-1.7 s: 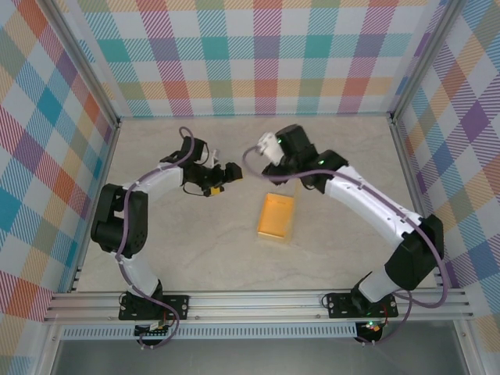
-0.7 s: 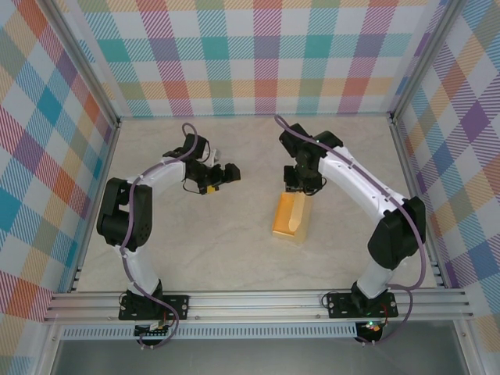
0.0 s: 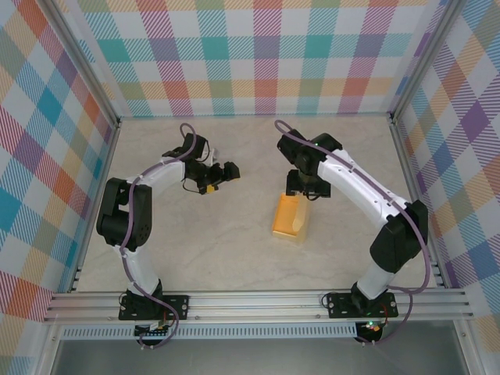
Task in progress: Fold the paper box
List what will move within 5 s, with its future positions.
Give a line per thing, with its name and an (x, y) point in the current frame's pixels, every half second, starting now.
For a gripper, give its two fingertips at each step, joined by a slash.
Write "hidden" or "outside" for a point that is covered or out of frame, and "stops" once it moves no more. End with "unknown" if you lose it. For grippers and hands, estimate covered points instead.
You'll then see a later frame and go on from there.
yellow paper box: (291, 216) (291, 216) (291, 215) (288, 209) (285, 203) (284, 201) (284, 200) (283, 198) (278, 190) stops
robot's left gripper: (218, 187)/(237, 178) (217, 189)/(237, 180) (218, 187)/(237, 177) (213, 180)/(231, 171) (232, 169)/(248, 179) (254, 157)/(264, 176) (265, 169)/(272, 183) (262, 178)/(268, 188) (239, 175)/(255, 190) (242, 171)/(258, 183) (242, 173)/(255, 180)
robot's right gripper: (297, 192)/(319, 193) (299, 197)/(316, 197) (304, 193)/(305, 192) (279, 187)/(283, 182) (295, 170)/(314, 159) (310, 204)/(329, 202) (308, 205)/(322, 199) (301, 194)/(311, 188) (288, 171)/(299, 161) (299, 174)/(309, 170) (296, 176)/(303, 174)

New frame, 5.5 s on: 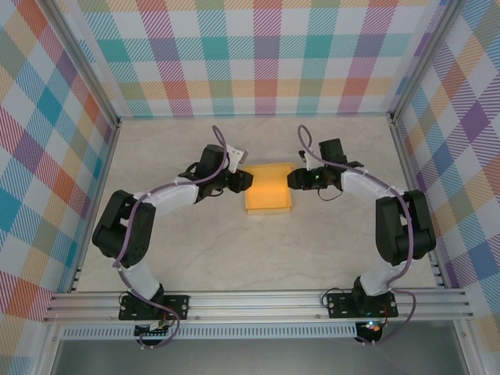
yellow paper box: (269, 188) (267, 188) (268, 189) (270, 191) (268, 192) (265, 193) (264, 194) (263, 195) (265, 196) stops
robot's left gripper: (244, 175)/(252, 178) (245, 175)/(251, 177) (245, 177)/(252, 177) (247, 179)/(254, 177) (245, 177)/(252, 177) (243, 169)/(253, 172) (234, 161)/(248, 165) (236, 162)/(248, 170) (248, 164)/(256, 171) (255, 168)/(259, 172) (256, 167)/(264, 176)
robot's right gripper: (287, 182)/(294, 182) (282, 185)/(288, 185) (285, 187)/(289, 187) (286, 188)/(290, 188) (287, 189)/(299, 187) (305, 166)/(318, 169) (302, 173)/(314, 182) (288, 191)/(302, 195) (287, 193)/(303, 197) (288, 193)/(304, 197) (293, 198)/(308, 199)

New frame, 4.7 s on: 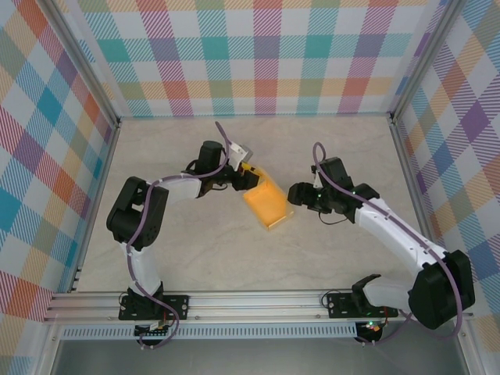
yellow paper box: (268, 198) (268, 198) (282, 184) (278, 175) (275, 179) (276, 179) (276, 179) (274, 180) (270, 185) (264, 188) (262, 188)
robot's left gripper: (256, 171)/(262, 178) (260, 168)/(266, 175) (263, 172)/(264, 174) (252, 174)/(252, 174) (250, 174)/(250, 175) (250, 174)/(251, 175) (249, 173)/(250, 174) (247, 174)/(247, 174) (240, 177)/(240, 177) (238, 182)/(238, 182) (237, 181)/(239, 182)
robot's right gripper: (290, 196)/(306, 201) (294, 199)/(309, 199) (294, 198)/(310, 197) (293, 194)/(310, 194) (297, 174)/(307, 169) (295, 169)/(300, 166) (291, 170)/(292, 169) (292, 173)/(304, 165) (281, 181)/(293, 175) (284, 178)/(290, 175) (281, 179)/(283, 179)

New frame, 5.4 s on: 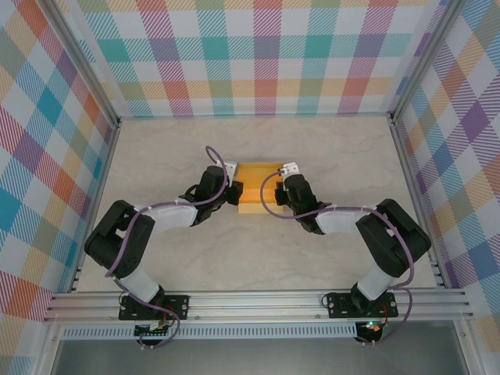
yellow paper box: (260, 187) (261, 189) (261, 190) (262, 191) (262, 192) (263, 192) (265, 192) (265, 193) (264, 196) (263, 200) (262, 202)
robot's left gripper: (238, 184)/(241, 185) (238, 186)/(241, 187) (240, 187)/(243, 187) (243, 187)/(246, 187) (245, 188)/(247, 188) (245, 188)/(247, 188) (246, 187)/(248, 188) (246, 187)/(249, 187) (244, 186)/(254, 189) (235, 183)/(255, 187) (207, 141)/(226, 134)
robot's right gripper: (280, 182)/(282, 181) (279, 187)/(282, 187) (281, 188)/(283, 187) (281, 188)/(285, 188) (274, 193)/(288, 190) (299, 191)/(318, 198) (306, 162)/(310, 188) (280, 173)/(284, 194) (282, 190)/(286, 203) (283, 196)/(288, 209) (285, 189)/(291, 211)

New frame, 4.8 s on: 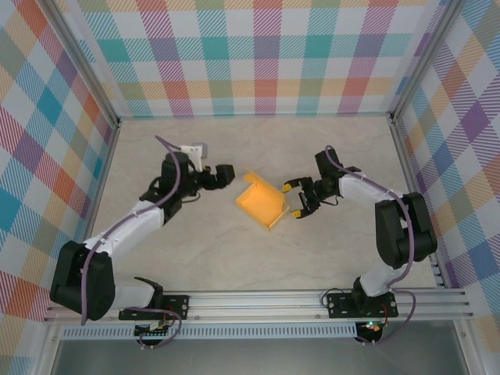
yellow paper box: (262, 202) (262, 202) (262, 202) (263, 203) (267, 206) (269, 209) (269, 211) (270, 212) (270, 217) (269, 216) (271, 213)
robot's left gripper: (210, 169)/(232, 169) (231, 158)/(244, 143) (244, 173)/(255, 154) (250, 180)/(260, 161) (254, 185)/(266, 167) (250, 199)/(264, 184) (245, 203)/(260, 190) (231, 207)/(248, 197) (227, 218)/(244, 212) (226, 210)/(244, 206) (232, 209)/(249, 207)
robot's right gripper: (283, 193)/(290, 212) (286, 192)/(290, 214) (282, 192)/(286, 213) (282, 194)/(284, 209) (282, 196)/(284, 209) (286, 203)/(290, 215) (289, 206)/(294, 218) (293, 192)/(305, 212) (290, 222)/(307, 238) (288, 218)/(305, 229) (289, 206)/(307, 208)

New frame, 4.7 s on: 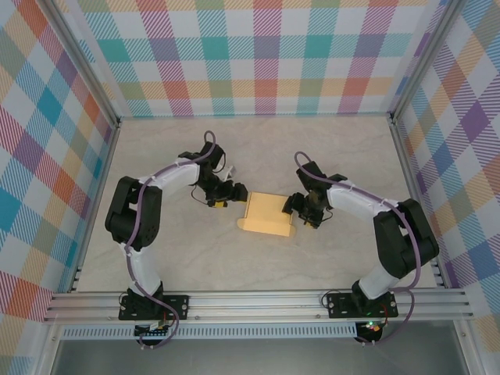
robot's left gripper: (228, 206)/(245, 203) (235, 208)/(252, 207) (232, 208)/(249, 208) (224, 204)/(242, 200) (220, 206)/(238, 200) (229, 209)/(245, 202) (231, 211)/(249, 206) (230, 211)/(248, 207) (231, 212)/(248, 207) (240, 210)/(250, 206) (241, 211)/(247, 207)
robot's right gripper: (288, 213)/(304, 222) (288, 204)/(308, 197) (282, 213)/(286, 186) (271, 211)/(271, 186) (267, 222)/(265, 198) (267, 222)/(267, 198) (262, 214)/(263, 189) (265, 222)/(266, 197) (276, 188)/(297, 176) (290, 190)/(310, 199) (285, 194)/(302, 206)

